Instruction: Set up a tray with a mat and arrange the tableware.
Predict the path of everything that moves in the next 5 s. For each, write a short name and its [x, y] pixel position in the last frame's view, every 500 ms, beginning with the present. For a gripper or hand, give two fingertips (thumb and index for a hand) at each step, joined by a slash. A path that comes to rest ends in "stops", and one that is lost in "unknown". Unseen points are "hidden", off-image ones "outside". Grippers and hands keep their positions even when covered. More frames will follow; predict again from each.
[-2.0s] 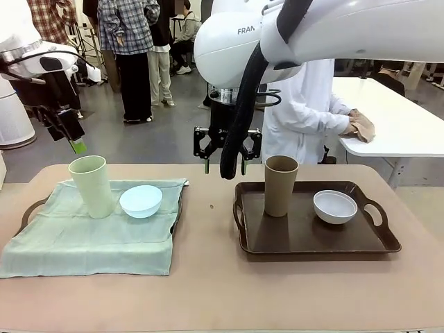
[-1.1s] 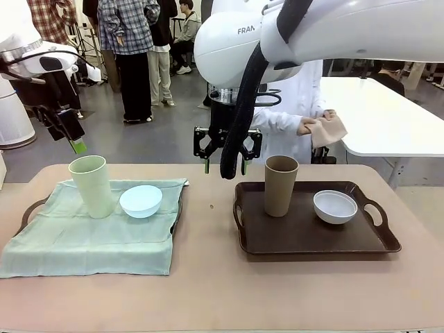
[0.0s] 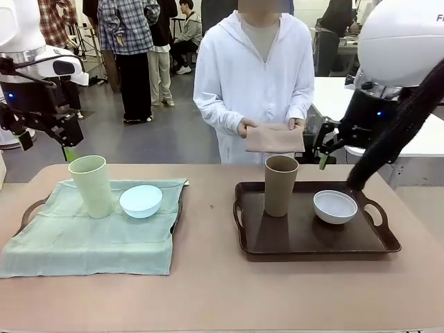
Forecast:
beige cloth mat: [275, 139] [283, 144] [291, 150] [295, 153] [294, 153] [288, 150] [274, 143] [268, 134] [272, 137] [276, 140] [277, 141]
hand on the left: [257, 126]/[251, 133] [266, 131]/[259, 137] [274, 136]/[266, 141] [279, 138]/[271, 143] [279, 137]/[270, 142] [272, 134]/[263, 139] [259, 125]/[250, 130] [257, 113]/[251, 118] [271, 114]/[265, 120] [285, 116]/[280, 122] [286, 116]/[282, 125]
hand on the right: [291, 128]/[297, 130] [302, 133]/[308, 136] [314, 138]/[320, 142] [320, 142]/[326, 146] [318, 141]/[324, 146] [313, 139]/[319, 144] [300, 134]/[305, 139] [293, 134]/[296, 142] [290, 126]/[293, 134] [286, 118]/[291, 125] [284, 118]/[286, 123]
robot's left gripper: [69, 159]/[31, 149] [67, 153]/[31, 147] [22, 129]/[3, 143] outside outside outside outside outside outside [28, 148]/[25, 138] [112, 167]/[107, 144]
robot's right gripper: [361, 175]/[321, 167] [365, 167]/[327, 157] [404, 186]/[382, 161] outside outside outside outside outside outside [443, 196]/[418, 165] [396, 203]/[364, 179]

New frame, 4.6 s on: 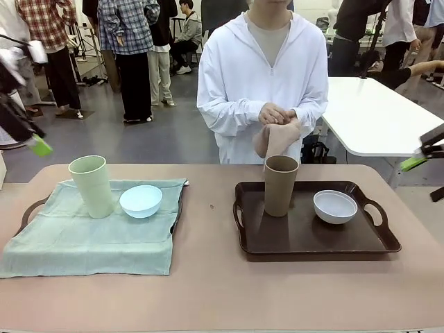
beige cloth mat: [277, 141] [277, 142] [277, 142] [278, 143] [278, 144] [277, 143] [281, 142] [287, 139] [287, 130] [281, 125] [273, 123]
hand on the left: [287, 117]/[283, 123] [286, 116]/[282, 125] [284, 116]/[280, 127] [282, 117]/[278, 130] [275, 123]/[272, 132] [272, 125]/[271, 131] [257, 122]/[255, 129] [238, 120]/[235, 126] [240, 106]/[237, 112] [254, 84]/[251, 89] [269, 73]/[267, 77]
hand on the right: [286, 117]/[290, 123] [283, 118]/[285, 123] [281, 119]/[279, 124] [278, 120]/[274, 124] [277, 121]/[272, 126] [279, 118]/[281, 125] [299, 118]/[302, 125] [324, 119]/[329, 124] [333, 125]/[340, 128] [325, 137]/[331, 142] [306, 122]/[307, 128]
robot's left gripper: [44, 153]/[41, 140] [125, 169]/[120, 145] [163, 180]/[157, 158] [164, 179]/[158, 156] [209, 191]/[206, 168] [240, 190]/[240, 169] [253, 189]/[250, 170] [253, 193]/[246, 173] [253, 194]/[246, 175] [256, 197]/[250, 177] [264, 193]/[259, 174]
robot's right gripper: [433, 198]/[406, 169] [391, 204]/[359, 181] [381, 210]/[348, 191] [380, 209]/[347, 190] [383, 200]/[349, 187] [383, 201]/[350, 193] [381, 203]/[349, 194] [371, 207]/[341, 198] [371, 207]/[341, 197] [365, 203]/[336, 194] [363, 208]/[334, 199]

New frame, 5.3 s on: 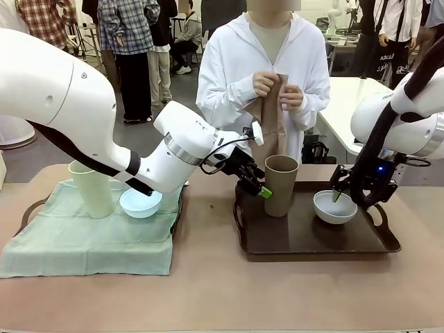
tall brown cup: [280, 186] [280, 186] [281, 188] [285, 189] [287, 188] [284, 187] [282, 184] [281, 174] [287, 148] [291, 133] [292, 134]
light gray bowl: [335, 207] [335, 207] [335, 207] [335, 207] [335, 207] [332, 208] [337, 206] [346, 197] [358, 173] [365, 160] [366, 160]
beige cloth mat: [268, 123] [276, 122] [270, 126] [268, 132] [274, 133] [271, 135] [276, 133] [277, 121] [277, 98] [283, 104] [297, 151]
hand on the left: [278, 76]/[276, 79] [271, 96]/[270, 102] [272, 92]/[269, 97] [275, 87]/[272, 92] [278, 89]/[273, 94] [271, 91]/[268, 95] [241, 85]/[240, 89] [221, 70]/[221, 75] [217, 45]/[218, 50] [220, 56]/[220, 63] [232, 123]/[232, 134]
hand on the right: [285, 87]/[280, 95] [296, 82]/[294, 87] [293, 88]/[292, 94] [279, 87]/[278, 94] [282, 90]/[281, 97] [286, 93]/[283, 98] [321, 85]/[318, 90] [345, 69]/[341, 75] [348, 42]/[345, 48] [359, 55]/[359, 63] [382, 128]/[388, 137]
robot's left gripper: [269, 195]/[265, 177] [273, 199]/[270, 181] [277, 215]/[276, 195] [285, 214]/[283, 194] [288, 210]/[287, 202] [286, 205]/[286, 203] [282, 209]/[280, 194] [279, 203]/[277, 184] [294, 178]/[291, 154] [291, 174]/[287, 149] [292, 175]/[288, 150]
robot's right gripper: [364, 210]/[335, 201] [364, 213]/[336, 204] [364, 217]/[335, 209] [363, 222]/[334, 213] [350, 220]/[345, 219] [351, 216]/[348, 215] [352, 215]/[351, 215] [370, 199]/[369, 199] [386, 169]/[384, 169] [387, 165]/[385, 165] [387, 165]/[385, 165]

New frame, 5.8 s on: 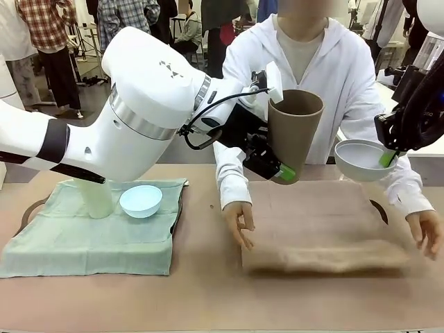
tall brown cup: [293, 135] [293, 135] [293, 135] [293, 136] [284, 148] [271, 167] [273, 174] [275, 181] [277, 187] [276, 191] [275, 191]
light gray bowl: [366, 160] [366, 160] [366, 160] [366, 160] [357, 171] [342, 189] [340, 194] [338, 200] [337, 204] stops
hand on the left: [251, 230]/[251, 248] [242, 200]/[239, 214] [233, 170]/[228, 180] outside outside outside outside outside outside outside outside
hand on the right: [419, 244]/[434, 257] [381, 204]/[391, 217] [343, 165]/[348, 177] outside outside outside outside outside outside outside outside
robot's left gripper: [292, 175]/[288, 150] [292, 175]/[288, 150] [292, 175]/[288, 150] [292, 175]/[288, 150] [275, 184]/[273, 162] [272, 197]/[272, 177] [277, 205]/[276, 186] [279, 210]/[278, 191] [278, 212]/[277, 194] [276, 218]/[275, 197] [274, 214]/[271, 192]
robot's right gripper: [387, 165]/[385, 165] [387, 165]/[385, 165] [387, 165]/[385, 165] [387, 165]/[385, 165] [376, 179]/[374, 179] [360, 193]/[359, 193] [357, 201]/[356, 201] [355, 205]/[354, 204] [353, 210]/[352, 210] [358, 209]/[347, 208] [368, 205]/[346, 203]

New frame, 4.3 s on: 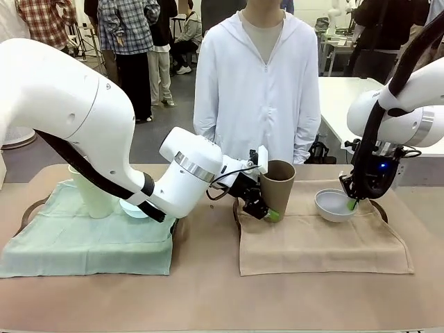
robot's left gripper: [277, 216]/[276, 198] [276, 216]/[273, 194] [267, 215]/[263, 194] [239, 216]/[237, 195] [184, 192]/[169, 173] [195, 176]/[166, 158] [193, 174]/[164, 157] [192, 175]/[164, 158] [192, 176]/[163, 158] [109, 162]/[89, 151] [18, 149]/[6, 148]
robot's right gripper: [353, 209]/[351, 209] [363, 208]/[345, 206] [377, 199]/[352, 196] [396, 191]/[364, 188] [405, 182]/[372, 180] [413, 176]/[379, 176] [412, 175]/[379, 176] [413, 175]/[379, 175] [413, 175]/[379, 175] [438, 177]/[402, 176] outside/[441, 180]

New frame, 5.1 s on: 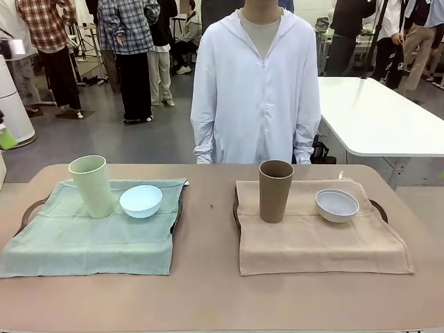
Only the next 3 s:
robot's left gripper: [9, 148]/outside [8, 153]/outside outside outside outside outside outside

